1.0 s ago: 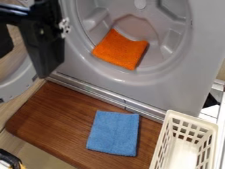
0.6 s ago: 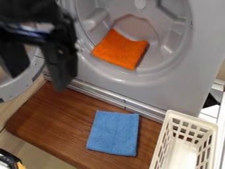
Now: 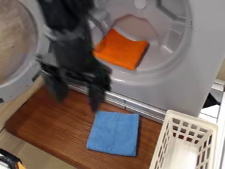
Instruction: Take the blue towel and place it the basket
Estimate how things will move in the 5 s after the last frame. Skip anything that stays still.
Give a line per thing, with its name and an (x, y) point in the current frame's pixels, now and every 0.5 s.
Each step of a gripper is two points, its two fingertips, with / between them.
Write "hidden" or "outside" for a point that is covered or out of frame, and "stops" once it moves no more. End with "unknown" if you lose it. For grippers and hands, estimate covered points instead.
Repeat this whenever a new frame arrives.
blue towel: (114, 133) (114, 133) (114, 133) (114, 133) (113, 134) (113, 136) (114, 132) (128, 132) (148, 143) (168, 154) (179, 161)
black robot gripper: (59, 102)/(95, 112) (85, 116)/(115, 125) (91, 122)/(118, 130) (96, 129)/(121, 135) (98, 131)/(115, 135) (102, 132)/(110, 135) (104, 125)/(113, 127) (119, 123)/(128, 126) (138, 134)/(148, 137) (158, 146)/(169, 149) (170, 153)/(181, 156)

